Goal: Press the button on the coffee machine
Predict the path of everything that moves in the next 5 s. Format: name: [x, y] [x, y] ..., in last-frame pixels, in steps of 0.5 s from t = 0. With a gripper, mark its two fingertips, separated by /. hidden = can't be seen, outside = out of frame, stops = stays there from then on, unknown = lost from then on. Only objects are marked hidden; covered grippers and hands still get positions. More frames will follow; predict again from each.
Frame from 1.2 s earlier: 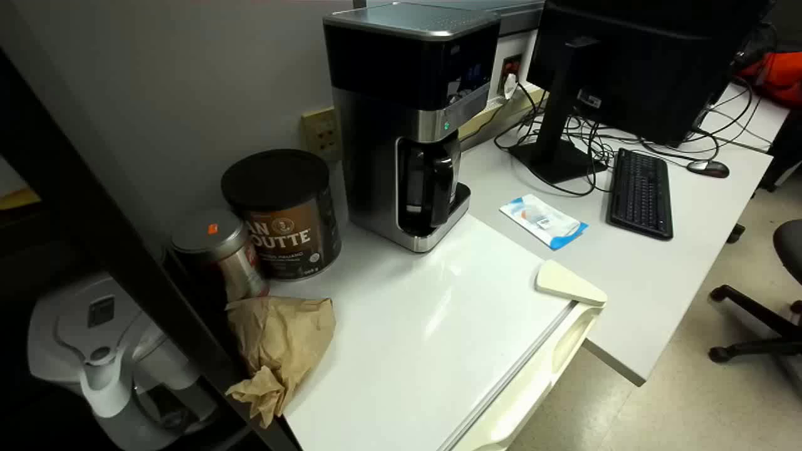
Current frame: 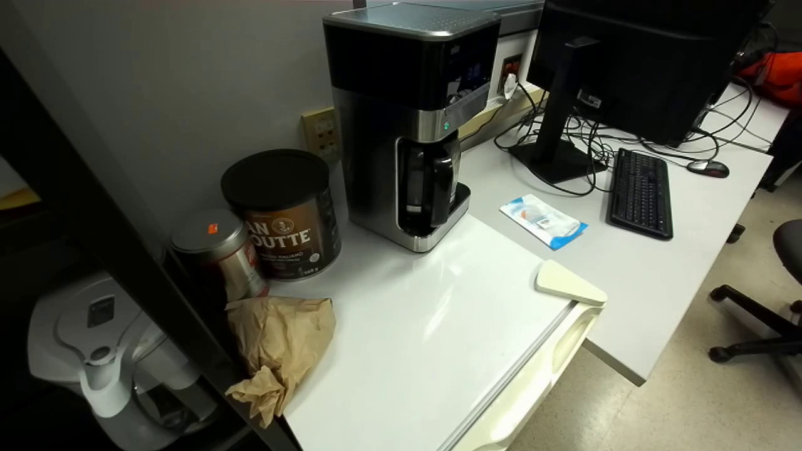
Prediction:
gripper: outside outside [761, 37]/[738, 75] [633, 72]/[624, 91] [570, 84]/[570, 84] [535, 88]/[535, 89] [510, 90]/[510, 90] [494, 91]/[494, 92] [487, 93]/[487, 93] [488, 92]/[488, 92] [510, 101]/[510, 102]

